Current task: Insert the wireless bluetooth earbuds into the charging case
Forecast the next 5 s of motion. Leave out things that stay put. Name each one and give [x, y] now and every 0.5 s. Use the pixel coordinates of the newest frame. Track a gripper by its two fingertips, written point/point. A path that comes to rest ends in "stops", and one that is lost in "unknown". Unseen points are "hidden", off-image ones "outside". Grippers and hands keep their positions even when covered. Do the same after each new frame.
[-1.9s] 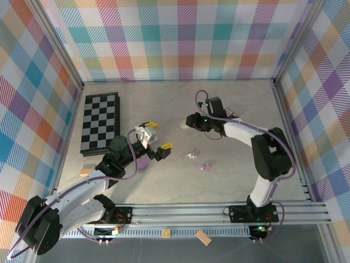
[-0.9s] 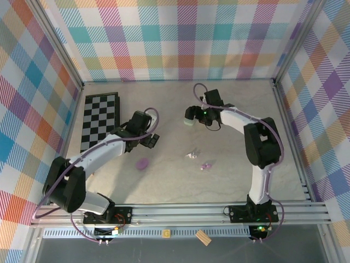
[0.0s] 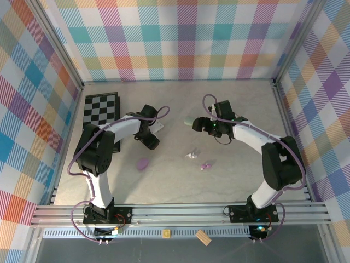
white charging case: hidden hidden [168, 134] [171, 135] [174, 136] [178, 132] [188, 123] [183, 126] stops
robot's left gripper: [145, 138]/[153, 145] [148, 140]/[153, 145] [160, 135]/[164, 141] [169, 136]/[172, 143] [169, 136]/[173, 143] [168, 130]/[177, 143] [172, 122]/[180, 135] [186, 126]/[186, 133] stops
robot's right gripper: [195, 127]/[207, 130] [195, 128]/[207, 131] [189, 129]/[199, 132] [179, 131]/[186, 134] [175, 134]/[178, 136] [181, 132]/[183, 132] [193, 121]/[194, 120] [188, 128]/[188, 125] stops

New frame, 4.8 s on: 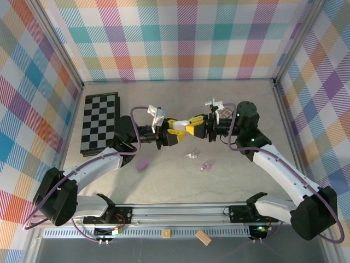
white charging case: [182, 125] [182, 126] [182, 126] [180, 127] [177, 132] [174, 134] [172, 134] stops
robot's left gripper: [186, 128]/[186, 134] [185, 127]/[185, 134] [185, 129]/[185, 132] [183, 131]/[184, 135] [178, 135]/[179, 139] [175, 138]/[176, 142] [173, 136]/[175, 140] stops
robot's right gripper: [187, 127]/[187, 124] [187, 126]/[187, 124] [188, 127]/[188, 124] [187, 124]/[191, 115] [194, 115]/[203, 110] [192, 139]/[201, 140] [179, 156]/[188, 158] [183, 155]/[192, 158] [185, 150]/[193, 152] [186, 153]/[191, 156] [187, 154]/[190, 156]

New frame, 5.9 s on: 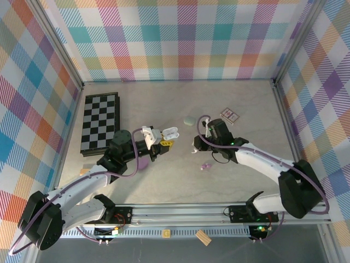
white charging case: [171, 134] [171, 134] [170, 135] [169, 134] [166, 134] [165, 134] [164, 134] [164, 134] [164, 134] [168, 135] [173, 134]
white earbud: [196, 149] hidden hidden [203, 153] [203, 153] [203, 153] [203, 153] [203, 154] [203, 154] hidden [183, 132]
robot's left gripper: [172, 138]/[173, 141] [172, 138]/[173, 141] [171, 139]/[172, 142] [170, 138]/[171, 141] [167, 137]/[169, 141] [165, 138]/[167, 142] [164, 138]/[166, 141] [164, 137]/[166, 141] [165, 138]/[167, 142] [167, 139]/[168, 142] [174, 139]/[176, 142]
robot's right gripper: [195, 141]/[198, 141] [200, 148]/[204, 147] [203, 159]/[208, 159] [200, 145]/[210, 146] [200, 150]/[207, 148] [200, 154]/[206, 152] [200, 154]/[205, 152] [201, 155]/[205, 152] [201, 153]/[205, 151] [193, 135]/[197, 134] [184, 130]/[186, 128]

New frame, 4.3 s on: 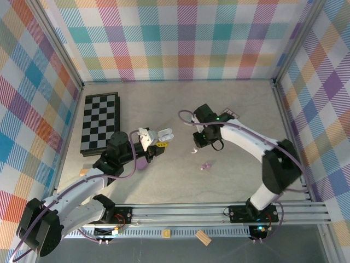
white charging case: [165, 135] [171, 134] [174, 134] [174, 134] [174, 133] [175, 132] [175, 130] stops
white earbud: hidden [183, 132] [179, 131] [174, 131] stops
robot's left gripper: [166, 139]/[168, 142] [171, 138]/[173, 141] [177, 138]/[179, 141] [178, 138]/[180, 141] [178, 138]/[180, 141] [178, 137]/[180, 141] [178, 135]/[180, 138] stops
robot's right gripper: [198, 143]/[202, 141] [187, 131]/[190, 129] [179, 131]/[182, 129] [174, 130]/[176, 127] [173, 133]/[175, 131] [172, 133]/[174, 131] [173, 131]/[175, 128] [176, 131]/[178, 128] [176, 130]/[178, 127] [174, 130]/[176, 128] [174, 132]/[176, 130]

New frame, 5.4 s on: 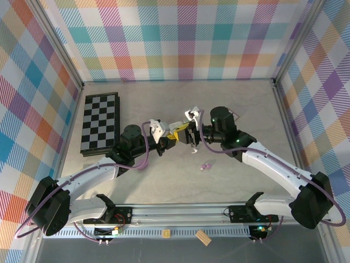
robot's left gripper: [177, 133]/[179, 136] [176, 132]/[178, 135] [176, 132]/[178, 136] [177, 133]/[179, 136] [177, 133]/[179, 136] [178, 133]/[179, 136] [177, 133]/[179, 136] [177, 133]/[178, 136] [171, 136]/[173, 140] stops
robot's right gripper: [174, 133]/[176, 131] [172, 131]/[174, 129] [171, 131]/[174, 128] [171, 130]/[176, 126] [174, 128]/[181, 122] [175, 131]/[183, 123] [176, 130]/[183, 124] [177, 130]/[186, 122] [201, 124]/[211, 126] [197, 146]/[202, 150] [195, 150]/[199, 153]

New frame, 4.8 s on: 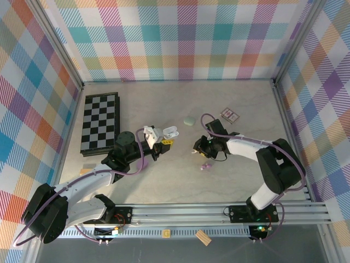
white charging case: [171, 133] [171, 133] [170, 133] [170, 133] [172, 134] [175, 134] [177, 134] stops
white earbud: [195, 151] [195, 151] [194, 151] [194, 151] hidden [191, 133] [184, 131] [183, 132] [181, 134] [181, 136] [180, 138]
robot's left gripper: [171, 136]/[173, 140] [171, 136]/[173, 140] [171, 136]/[173, 140] [171, 137]/[172, 140] [172, 139]/[173, 142] [175, 138]/[177, 141] [177, 139]/[179, 142] stops
robot's right gripper: [195, 149]/[200, 152] [195, 149]/[198, 152] [194, 149]/[198, 151] [195, 149]/[198, 150] [196, 137]/[199, 137] [192, 136]/[195, 134] [185, 133]/[187, 130] [183, 134]/[185, 131] [183, 135]/[185, 132] [183, 136]/[185, 133] [182, 138]/[184, 135]

